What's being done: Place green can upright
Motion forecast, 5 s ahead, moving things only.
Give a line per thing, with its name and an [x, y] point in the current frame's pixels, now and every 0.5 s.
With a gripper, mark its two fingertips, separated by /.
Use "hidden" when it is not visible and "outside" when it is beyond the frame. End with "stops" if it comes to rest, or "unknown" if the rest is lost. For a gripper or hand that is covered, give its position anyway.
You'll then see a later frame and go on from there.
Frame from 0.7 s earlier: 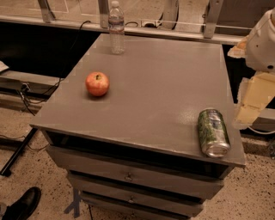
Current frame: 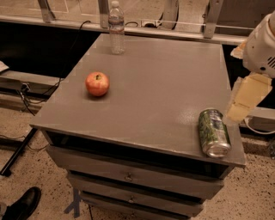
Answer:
green soda can: [214, 133] [214, 133] [214, 133] [214, 133] [214, 133] [214, 133] [214, 133] [211, 127] [205, 109] [195, 88] [185, 72]
robot gripper with yellow fingers: [228, 123]/[229, 109] [209, 119]/[223, 108] [199, 118]/[221, 110] [193, 119]/[221, 112] [187, 119]/[221, 113] [188, 122]/[223, 117] [189, 125]/[225, 122] [188, 121]/[223, 118] [184, 104]/[213, 100] [176, 84]/[200, 78] [167, 68]/[188, 60]

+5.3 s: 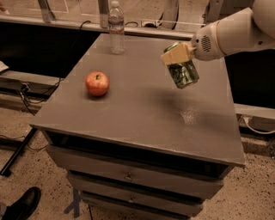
green soda can: [181, 65] [183, 70] [185, 75] [188, 78] [190, 81] [192, 83] [192, 83] [190, 85] stops
robot gripper with yellow fingers: [163, 60]/[182, 52] [167, 66]/[184, 55] [172, 72]/[185, 58] [176, 77]/[188, 60] [179, 80]/[191, 63] [182, 81]/[193, 65] [182, 82]/[194, 66] [180, 88]/[193, 67] [194, 103]/[210, 67] [220, 98]/[241, 59] [246, 94]/[272, 52]

